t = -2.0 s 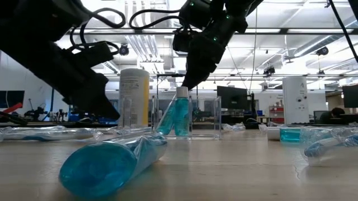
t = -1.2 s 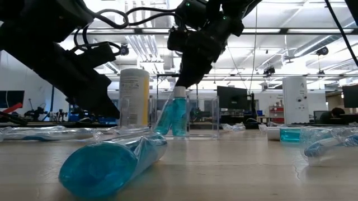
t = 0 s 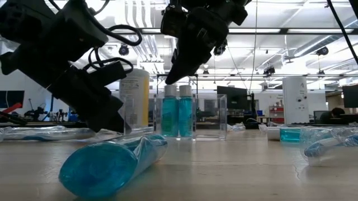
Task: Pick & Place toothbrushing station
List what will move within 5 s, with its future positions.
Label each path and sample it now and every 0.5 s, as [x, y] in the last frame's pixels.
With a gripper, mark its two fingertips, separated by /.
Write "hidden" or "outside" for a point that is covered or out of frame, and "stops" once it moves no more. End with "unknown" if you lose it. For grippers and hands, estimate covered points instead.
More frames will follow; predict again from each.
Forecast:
small blue mouthwash bottle: [293, 135] [293, 135] [293, 135] [293, 135] [293, 135] [293, 135] [293, 135] [293, 135] [292, 133] [283, 111] [270, 80]
robot's left gripper: [129, 129]/[129, 129] [129, 129]/[129, 129] [127, 122]/[127, 123] [117, 103]/[117, 103] [93, 47]/[93, 47] [106, 56]/[105, 54] [100, 88]/[98, 85] [88, 85]/[84, 82] [84, 83]/[80, 80] [89, 80]/[86, 77] [126, 8]/[124, 4]
robot's right gripper: [166, 83]/[166, 83] [164, 80]/[164, 80] [167, 53]/[167, 53] outside outside [301, 41]/[301, 41] [314, 103]/[309, 104] [308, 136]/[295, 130] [313, 150]/[303, 146] [296, 129]/[293, 129] [262, 20]/[257, 27]

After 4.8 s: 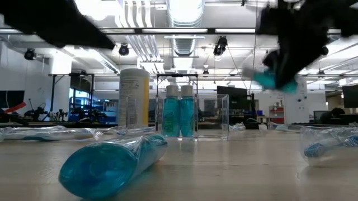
small blue mouthwash bottle: [270, 80] hidden [229, 24] [219, 34] [219, 34] [220, 35] [220, 35] [212, 33] [201, 30] [190, 32] [178, 51]
robot's left gripper: [112, 46]/[110, 43] outside outside outside [193, 20]/[191, 7] [206, 17]/[203, 5] [209, 24]/[206, 17] [211, 25]/[210, 22] [207, 26]/[205, 23] [177, 15]/[176, 13] [163, 44]/[165, 40]
robot's right gripper: [276, 86]/[273, 89] outside [227, 47]/[224, 49] [221, 48]/[218, 50] [221, 49]/[218, 50] [222, 50]/[219, 52] [221, 50]/[218, 51] [221, 50]/[219, 52] [223, 52]/[218, 55] [228, 64]/[224, 66] [231, 69]/[227, 70]

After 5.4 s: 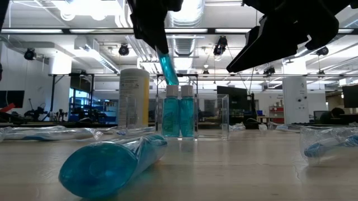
small blue mouthwash bottle: [167, 66] [167, 77] [167, 77] [167, 91] [168, 106] [168, 112] stops
robot's left gripper: [163, 55]/[164, 53] [164, 65]/[165, 63] [164, 66]/[165, 63] [167, 80]/[167, 79] [168, 95]/[169, 94] [168, 97]/[169, 96] [156, 69]/[158, 66] outside [106, 27]/[105, 26] [100, 41]/[100, 41] [103, 58]/[102, 57]
robot's right gripper: [232, 71]/[228, 72] [231, 71]/[227, 72] [230, 71]/[227, 72] [230, 71]/[227, 72] [231, 72]/[227, 73] [231, 72]/[228, 73] [230, 70]/[227, 71] [232, 64]/[227, 67] [227, 40]/[220, 48] [253, 12]/[231, 29] outside/[252, 9]

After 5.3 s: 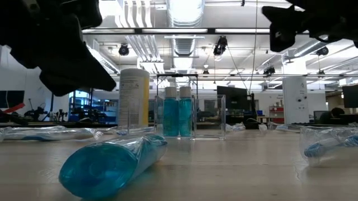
small blue mouthwash bottle: [113, 165] [113, 165] [113, 165] [96, 163] [83, 160] [90, 149] [105, 115] [127, 25] [110, 0] [109, 0] [108, 18]
robot's left gripper: [112, 86]/[112, 86] [138, 99]/[138, 98] [177, 119]/[196, 106] [121, 133]/[154, 133] [95, 162]/[113, 176] [85, 181]/[86, 193] [121, 122]/[121, 126] [141, 23]/[141, 17] [125, 0]/outside outside [120, 29]/[116, 21]
robot's right gripper: outside/[263, 9] outside/[267, 11] [284, 4]/[269, 18] [295, 1]/[279, 16] [294, 1]/[278, 15] [293, 2]/[278, 15] [300, 3]/[283, 17] [302, 3]/[285, 17] [302, 6]/[285, 19] [283, 2]/[270, 13] [255, 5]/[245, 14]

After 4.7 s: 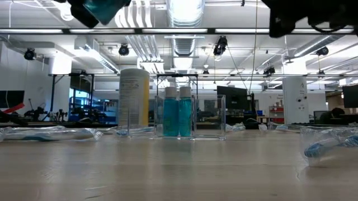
small blue mouthwash bottle: [115, 0] [104, 31] [103, 37] [102, 41] [103, 42] [104, 42] [111, 29] [119, 13] [127, 22] [133, 32] [133, 34]
robot's left gripper: outside [119, 38]/[115, 31] [118, 47]/[114, 41] [116, 48]/[112, 42] [117, 49]/[112, 43] [118, 51]/[114, 45] [123, 49]/[120, 43] [133, 24]/[131, 17] [137, 38]/[134, 34] [142, 44]/[140, 41] [143, 44]/[141, 41]
robot's right gripper: outside outside outside outside outside outside/[202, 6] outside outside [161, 7]/[158, 12] [157, 19]/[154, 22] [156, 23]/[154, 26]

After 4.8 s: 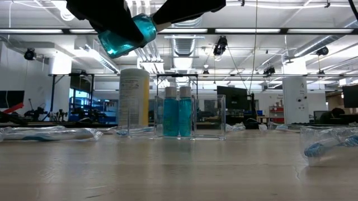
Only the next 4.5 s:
small blue mouthwash bottle: [134, 34] [133, 35] [148, 25] [189, 29] [196, 52] [194, 78] [191, 98] [187, 112] [182, 112] [181, 112]
robot's left gripper: [143, 44]/[141, 41] [143, 45]/[141, 42] [138, 48]/[133, 42] [103, 61]/[95, 58] [90, 69]/[80, 67] [85, 57]/[73, 55] [86, 57]/[75, 55] [84, 66]/[74, 65] [86, 63]/[77, 61] [89, 48]/[84, 45]
robot's right gripper: [156, 20]/[153, 25] [155, 22]/[154, 25] [166, 12]/[164, 15] [207, 18]/[205, 21] [206, 40]/[205, 43] [201, 63]/[200, 65] [195, 82]/[193, 84] [189, 93]/[185, 94] [197, 49]/[195, 54] outside

